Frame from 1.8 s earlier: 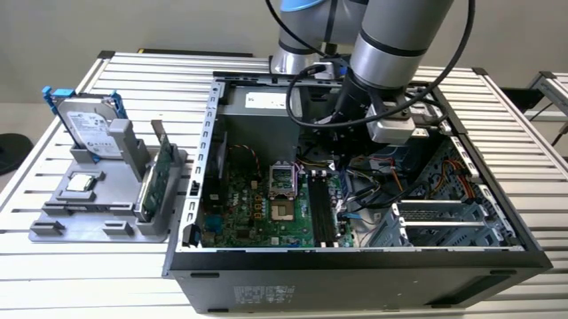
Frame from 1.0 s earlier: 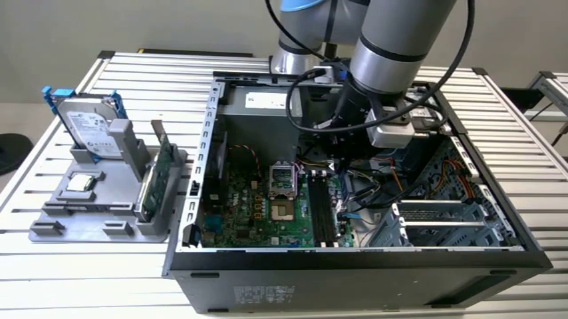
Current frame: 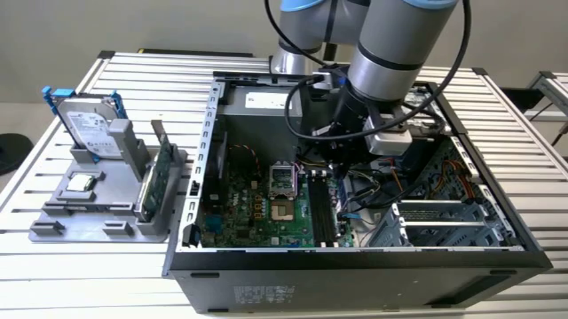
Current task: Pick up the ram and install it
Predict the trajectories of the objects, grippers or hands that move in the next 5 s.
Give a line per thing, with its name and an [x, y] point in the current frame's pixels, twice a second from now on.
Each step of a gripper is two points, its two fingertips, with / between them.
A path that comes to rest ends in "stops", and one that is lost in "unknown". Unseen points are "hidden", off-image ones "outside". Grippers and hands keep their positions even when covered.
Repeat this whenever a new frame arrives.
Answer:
gripper: [338, 174]/[338, 174] [338, 176]/[338, 176] [337, 178]/[337, 178] [336, 179]/[336, 179] [336, 181]/[336, 181] [336, 181]/[336, 181] [335, 182]/[335, 182] [335, 183]/[335, 183] [335, 184]/[335, 184] stops

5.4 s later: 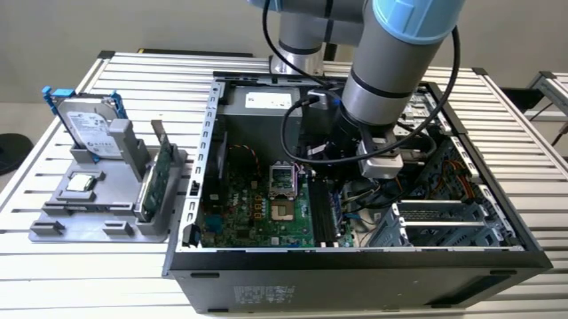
gripper: [334, 189]/[334, 189] [334, 191]/[334, 191] [333, 192]/[333, 192] [334, 194]/[334, 194] [334, 195]/[334, 195] [333, 197]/[333, 197] stops

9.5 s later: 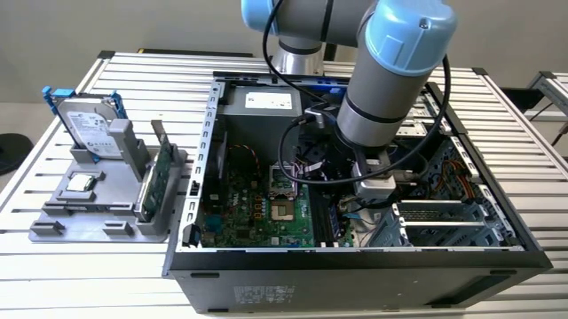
gripper: [331, 203]/[331, 203] [331, 203]/[331, 203] [331, 203]/[331, 203] [308, 198]/[356, 199] [309, 197]/[357, 198] [311, 190]/[360, 191] [312, 186]/[362, 187] [312, 185]/[362, 186] [335, 190]/[335, 190] stops

